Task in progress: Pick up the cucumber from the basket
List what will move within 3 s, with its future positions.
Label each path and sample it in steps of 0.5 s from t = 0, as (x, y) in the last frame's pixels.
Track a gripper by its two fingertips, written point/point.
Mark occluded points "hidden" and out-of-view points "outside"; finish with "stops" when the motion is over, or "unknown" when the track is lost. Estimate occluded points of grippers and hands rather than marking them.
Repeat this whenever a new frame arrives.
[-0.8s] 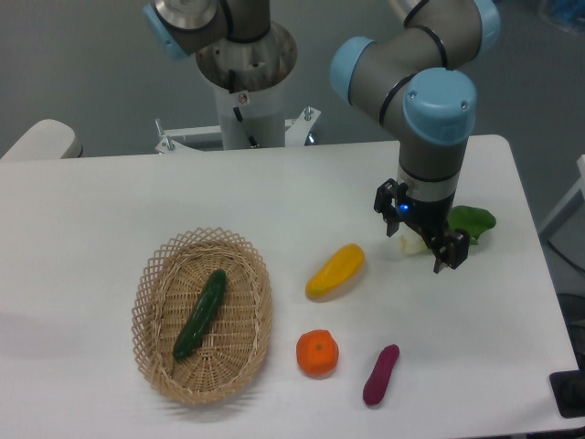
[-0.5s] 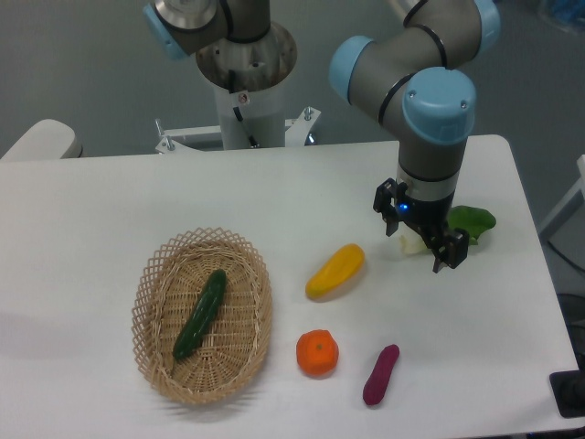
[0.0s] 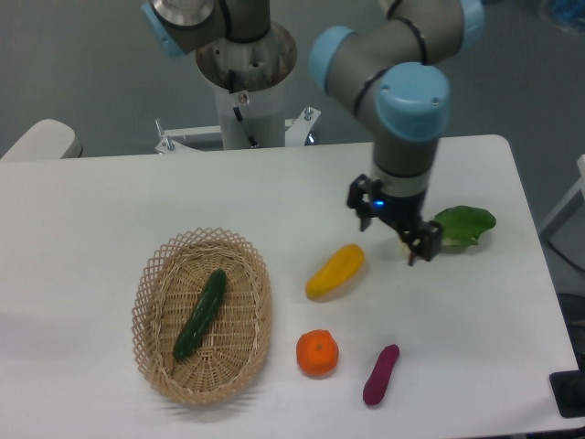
gripper: (413, 260)/(368, 228) (323, 266)/(274, 243) (254, 296)/(203, 287) (229, 314)/(182, 302) (224, 317)/(179, 303) (212, 317)/(195, 311) (213, 322)/(197, 316)

